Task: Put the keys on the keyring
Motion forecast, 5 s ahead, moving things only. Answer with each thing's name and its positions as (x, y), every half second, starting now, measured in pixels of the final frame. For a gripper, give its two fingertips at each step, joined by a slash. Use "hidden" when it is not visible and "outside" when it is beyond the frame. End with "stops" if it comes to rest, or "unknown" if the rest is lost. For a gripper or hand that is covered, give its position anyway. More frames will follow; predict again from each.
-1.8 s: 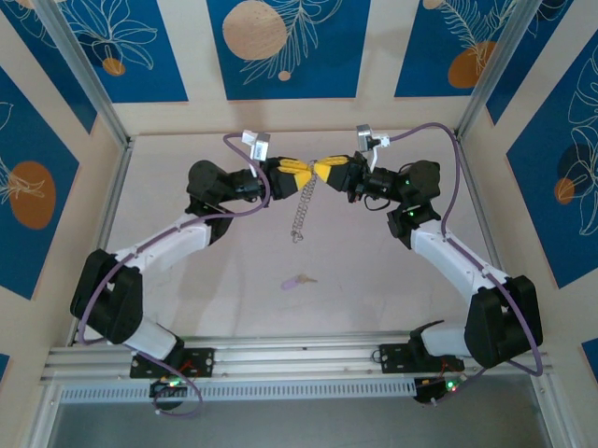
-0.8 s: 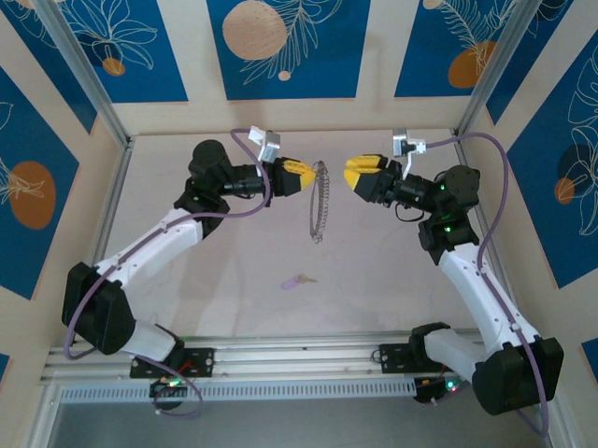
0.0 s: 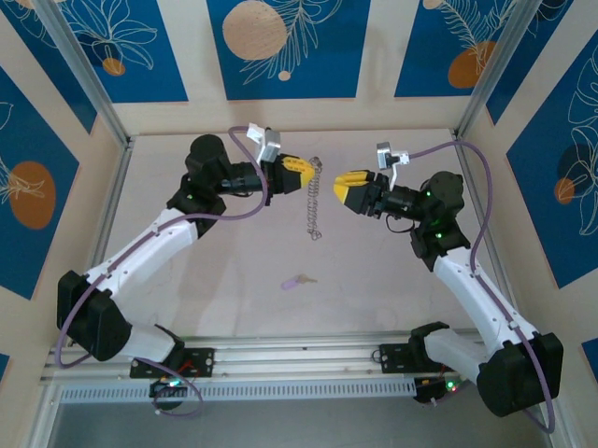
large metal keyring with small rings: (314, 197) (311, 166) (306, 162) (307, 162) (313, 171) (314, 188) (319, 201) (317, 204) (315, 207) stops
robot's left gripper: (314, 172)/(314, 172) (305, 138)/(305, 138) (302, 129)/(302, 129) (304, 128)/(304, 129) (311, 137)/(311, 137) (317, 161)/(317, 161) (316, 175)/(316, 175) (314, 180)/(314, 180) (315, 181)/(315, 182) (319, 181)/(319, 181) (320, 182)/(320, 182)
robot's right gripper: (335, 186)/(336, 179) (337, 186)/(339, 181) (338, 186)/(341, 182) (339, 187)/(341, 183) (340, 187)/(343, 183) (342, 187)/(345, 184) (342, 188)/(345, 185) (342, 181)/(345, 178) (340, 171)/(342, 165) (332, 181)/(332, 174) (327, 182)/(327, 174)

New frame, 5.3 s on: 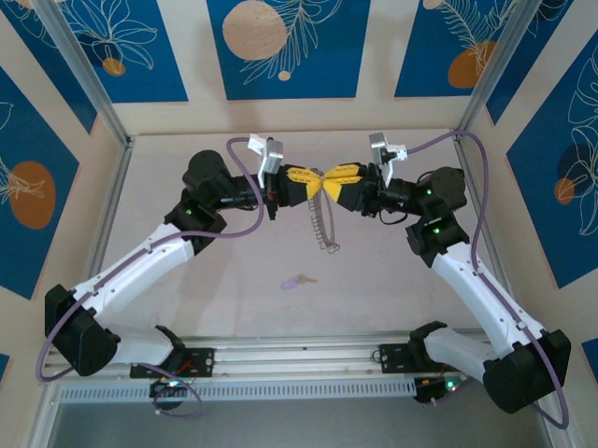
large metal keyring with small rings: (322, 209) (322, 208) (322, 211) (323, 210) (323, 207) (322, 199) (321, 189) (321, 188) (322, 190) (327, 204) (317, 223)
robot's left gripper: (321, 182)/(321, 182) (321, 181)/(321, 181) (323, 181)/(323, 182) (324, 181)/(324, 181) (324, 179)/(324, 179) (319, 167)/(319, 167) (319, 157)/(319, 157) (319, 154)/(319, 154) (323, 157)/(323, 157) (325, 178)/(325, 178) (319, 196)/(319, 196)
robot's right gripper: (325, 183)/(325, 176) (332, 181)/(332, 173) (329, 181)/(330, 173) (327, 181)/(327, 175) (335, 180)/(335, 173) (345, 183)/(346, 177) (342, 182)/(343, 175) (343, 181)/(344, 175) (341, 174)/(342, 167) (348, 179)/(350, 170) (341, 190)/(341, 181)

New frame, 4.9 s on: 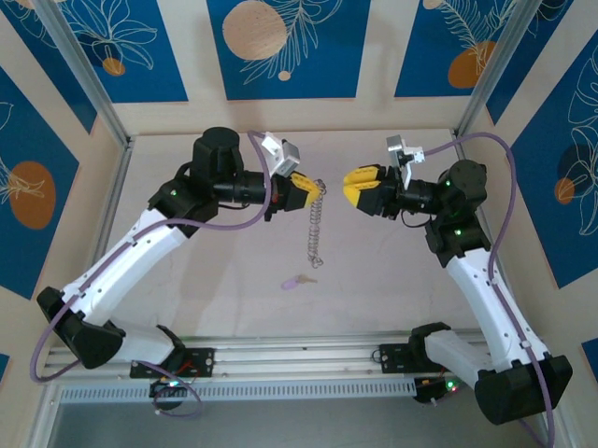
large metal keyring with small rings: (316, 222) (319, 225) (322, 227) (320, 224) (323, 204) (323, 206) (321, 204) (319, 203) (322, 204) (328, 206) (323, 204)
robot's left gripper: (319, 193)/(319, 193) (319, 201)/(319, 201) (319, 202)/(319, 202) (315, 185)/(319, 199) (308, 171)/(315, 183) (315, 166)/(321, 177) (319, 167)/(324, 178) (325, 169)/(327, 175) (319, 163)/(320, 172) (323, 167)/(324, 175) (326, 171)/(326, 174)
robot's right gripper: (344, 188)/(344, 179) (329, 198)/(328, 189) (323, 199)/(322, 193) (325, 192)/(325, 192) (331, 173)/(331, 172) stops

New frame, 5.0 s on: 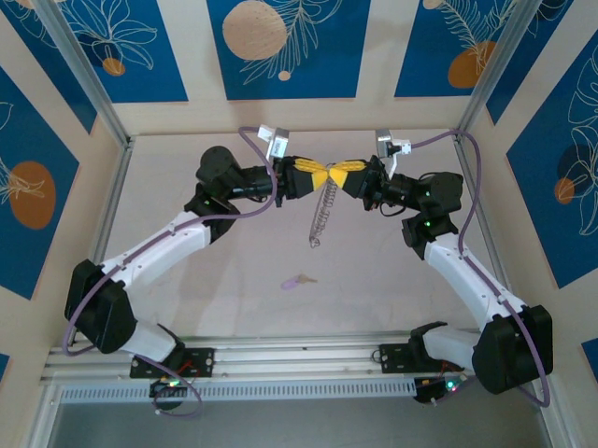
large metal keyring with small rings: (323, 204) (322, 203) (320, 202) (297, 201) (272, 207) (257, 208) (248, 207) (246, 211) (249, 208) (255, 208) (256, 208)
key with purple tag: (298, 281) (298, 281) (298, 281) (298, 281) (298, 281) (298, 281) (298, 281) (298, 281) (306, 283) (313, 271) (311, 272)
robot's left gripper: (326, 171)/(326, 174) (326, 172)/(326, 173) (323, 173)/(323, 173) (288, 171)/(288, 171) (260, 182)/(261, 182) (241, 181)/(241, 181) (236, 183)/(236, 183) (236, 183)/(236, 183) (240, 183)/(240, 183) stops
robot's right gripper: (331, 170)/(331, 169) (332, 170)/(332, 169) (346, 170)/(347, 160) (346, 212)/(353, 214) (313, 264)/(328, 268) (293, 276)/(308, 277) (292, 276)/(304, 277) (296, 275)/(299, 275) (305, 272)/(305, 272) (314, 262)/(315, 262) (313, 265)/(319, 268)

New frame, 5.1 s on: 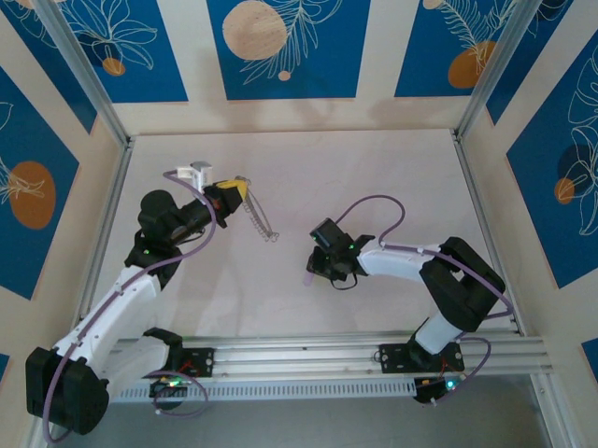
large metal keyring with small rings: (256, 208) (253, 209) (254, 209) (255, 208) (255, 208) (254, 208) (256, 209) (267, 211) (290, 212) (309, 217) (318, 217)
key with purple tag: (310, 273) (310, 273) (310, 273) (310, 273) (310, 273) (310, 273) (311, 266) (321, 232) (336, 198) stops
robot's left gripper: (244, 183)/(244, 183) (244, 183)/(244, 183) (244, 183)/(244, 183) (244, 182)/(244, 182) (244, 181)/(244, 182) (244, 182)/(244, 182) (245, 182)/(245, 182) (256, 183)/(256, 183) (290, 186)/(290, 187) (313, 192)/(313, 192) (323, 196)/(323, 196)
robot's right gripper: (313, 266)/(321, 269) (311, 263)/(321, 267) (308, 262)/(316, 265) (310, 265)/(317, 267) (311, 266)/(316, 267) (311, 266)/(315, 268) (312, 266)/(312, 266) (322, 219)/(323, 219) (337, 190)/(337, 190) stops

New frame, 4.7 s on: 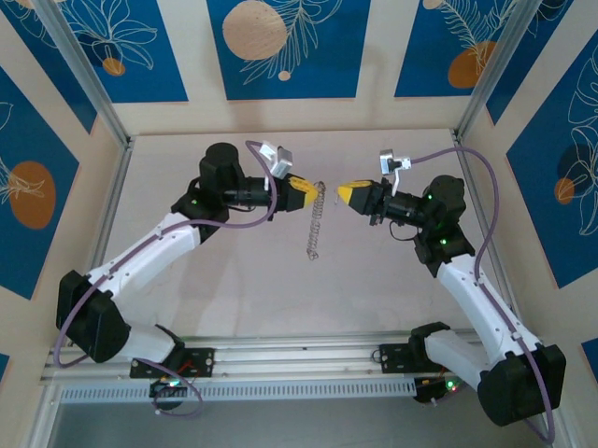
large metal keyring with small rings: (316, 219) (319, 215) (322, 211) (326, 213) (326, 220) (325, 216) (326, 217) (323, 207) (318, 203) (309, 202) (306, 202)
key with purple tag: (337, 196) (336, 196) (334, 197) (332, 197) (330, 197) (331, 195) (330, 193) (328, 192) (316, 183) stops
robot's left gripper: (317, 194)/(317, 194) (323, 195)/(323, 195) (324, 190)/(324, 190) (326, 192)/(326, 192) (327, 194)/(327, 194) (325, 190)/(325, 190) (324, 188)/(325, 189) (322, 183)/(322, 183) (305, 173)/(305, 173) (299, 166)/(299, 166) (297, 164)/(297, 164)
robot's right gripper: (339, 188)/(339, 188) (337, 191)/(337, 191) (339, 187)/(340, 187) (334, 189)/(334, 188) (331, 187)/(331, 187) (335, 184)/(335, 184) (333, 185)/(333, 185) (332, 184)/(334, 182) (339, 184)/(341, 181) (311, 201)/(312, 198) (333, 186)/(336, 182)

